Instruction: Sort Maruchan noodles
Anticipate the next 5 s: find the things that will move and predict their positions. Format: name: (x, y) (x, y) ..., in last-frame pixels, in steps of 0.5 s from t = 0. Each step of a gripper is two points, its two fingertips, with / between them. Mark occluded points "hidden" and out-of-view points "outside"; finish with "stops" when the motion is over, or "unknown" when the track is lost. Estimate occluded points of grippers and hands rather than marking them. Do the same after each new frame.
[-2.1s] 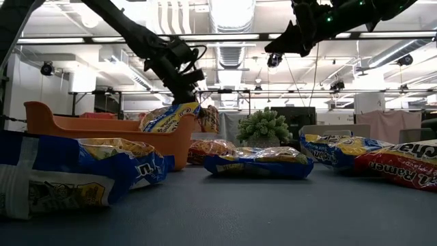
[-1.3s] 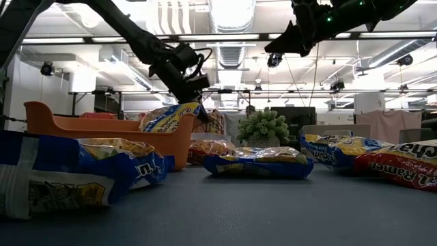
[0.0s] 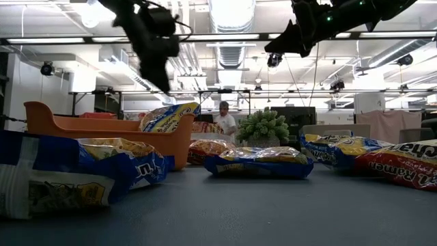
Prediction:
robot's left gripper: (165, 93)/(166, 90) (113, 103)/(117, 98) (98, 132)/(108, 128) (91, 148)/(102, 146) (101, 139)/(109, 140) (122, 128)/(128, 126) (135, 127)/(138, 124) (130, 140)/(136, 137) (126, 151)/(132, 148) (127, 151)/(127, 151) (143, 124)/(143, 124)
robot's right gripper: (264, 50)/(264, 50) (263, 46)/(263, 46) (262, 39)/(262, 39) (262, 39)/(262, 39) (261, 39)/(262, 39) (261, 39)/(261, 39) (262, 40)/(262, 40) (262, 40)/(262, 40) (262, 40)/(262, 40) (262, 40)/(262, 40) (259, 64)/(259, 64)

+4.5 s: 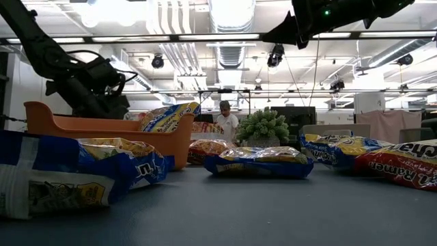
robot's left gripper: (127, 151)/(127, 151) (143, 124)/(143, 124) (132, 119)/(132, 119) (108, 147)/(108, 147) (123, 141)/(123, 141) (118, 134)/(119, 134) (110, 137)/(118, 135) (128, 131)/(136, 129) (126, 150)/(134, 149) (132, 156)/(136, 156) (138, 140)/(138, 140)
robot's right gripper: (262, 40)/(262, 40) (259, 64)/(259, 64) (233, 83)/(233, 83) (219, 92)/(219, 92) (224, 98)/(224, 98) (236, 106)/(236, 106) (245, 108)/(245, 108) (248, 86)/(248, 86) (252, 87)/(252, 87) (252, 88)/(252, 88) (246, 80)/(246, 80)

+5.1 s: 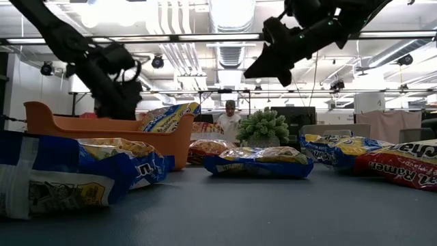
orange ramen packet: (145, 130) (141, 128) (141, 128) (141, 128) (142, 128) (143, 128) (144, 127) (145, 125) (153, 114) (164, 96) (169, 85)
robot's left gripper: (140, 132)/(140, 132) (145, 108)/(145, 108) (144, 108)/(144, 108) (132, 129)/(132, 129) (118, 147)/(129, 141) (116, 158)/(129, 153) (129, 161)/(132, 159) (138, 141)/(138, 141) (145, 119)/(145, 119) (153, 94)/(153, 94) (158, 85)/(158, 85)
robot's right gripper: (244, 76)/(244, 76) (227, 66)/(227, 66) (186, 95)/(188, 96) (185, 99)/(195, 104) (199, 99)/(206, 102) (206, 101)/(212, 104) (202, 100)/(208, 103) (181, 96)/(187, 98) (176, 86)/(186, 89) (191, 74)/(200, 86) (182, 60)/(191, 74)

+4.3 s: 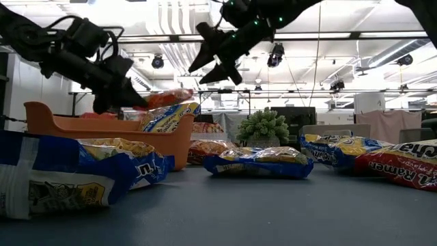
orange ramen packet: (163, 100) (167, 90) (172, 79) (181, 67) (205, 50) (233, 36) (234, 30) (234, 29) (234, 32) (235, 34) (235, 37)
robot's left gripper: (147, 105)/(147, 105) (155, 88)/(155, 88) (164, 82)/(164, 82) (166, 80)/(166, 79) (165, 62)/(166, 54) (175, 39)/(170, 22) (188, 38)/(181, 20) (215, 40)/(208, 24) (225, 38)/(218, 23) (224, 38)/(221, 31) (224, 43)/(221, 37)
robot's right gripper: (190, 72)/(199, 82) (186, 66)/(195, 80) (180, 56)/(188, 70) (181, 58)/(184, 63) (207, 41)/(208, 46) (239, 30)/(237, 35) (241, 23)/(239, 28) (240, 22)/(239, 26) (240, 23)/(239, 27) (240, 24)/(238, 31) (250, 23)/(249, 37)

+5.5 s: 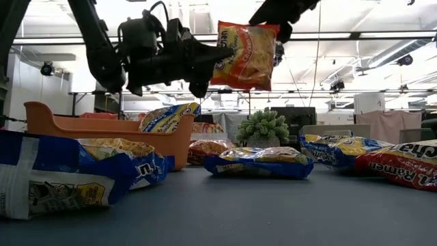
orange ramen packet: (245, 56) (246, 56) (247, 56) (274, 63) (307, 80) (324, 109) (323, 127) (322, 133) (322, 137) (322, 141) (322, 141)
robot's left gripper: (233, 58)/(231, 52) (233, 57)/(232, 51) (234, 57)/(231, 48) (226, 42)/(219, 26) (212, 18)/outside (210, 15)/outside (211, 16)/outside (211, 16)/outside (211, 16)/outside (211, 18)/outside (214, 59)/(208, 41)
robot's right gripper: (249, 25)/(249, 41) (246, 41)/(245, 51) (247, 43)/(247, 48) (268, 48)/(267, 52) (307, 72)/(308, 72) (326, 100)/(327, 100) (322, 118)/(322, 117) (319, 126)/(320, 123) (319, 121)/(320, 116) (308, 107)/(310, 103) (286, 86)/(290, 90)

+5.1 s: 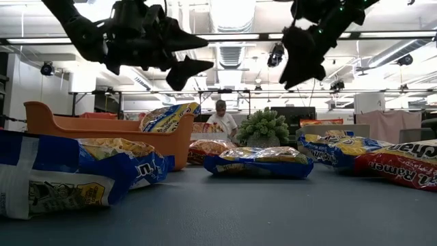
red ramen packet: (209, 152) (209, 152) (209, 152) (209, 152) (210, 154) (212, 154) (212, 151) (212, 148) (211, 146) (210, 143) (217, 104)
robot's left gripper: (212, 64)/(207, 45) (180, 113)/(180, 107) (178, 121)/(181, 117) (185, 138)/(187, 136) (181, 152)/(182, 151) (179, 163)/(181, 162) (181, 162)/(183, 161) (184, 161)/(186, 160) (190, 158)/(192, 157) (194, 128)/(195, 127) (190, 74)/(190, 72)
robot's right gripper: (280, 83)/(285, 88) (254, 95)/(259, 102) (239, 129)/(248, 135) (235, 131)/(249, 141) (229, 133)/(245, 145) (229, 133)/(246, 145) (224, 144)/(241, 159) (206, 125)/(219, 145) (210, 138)/(216, 146) (212, 130)/(215, 134) (219, 90)/(221, 95)

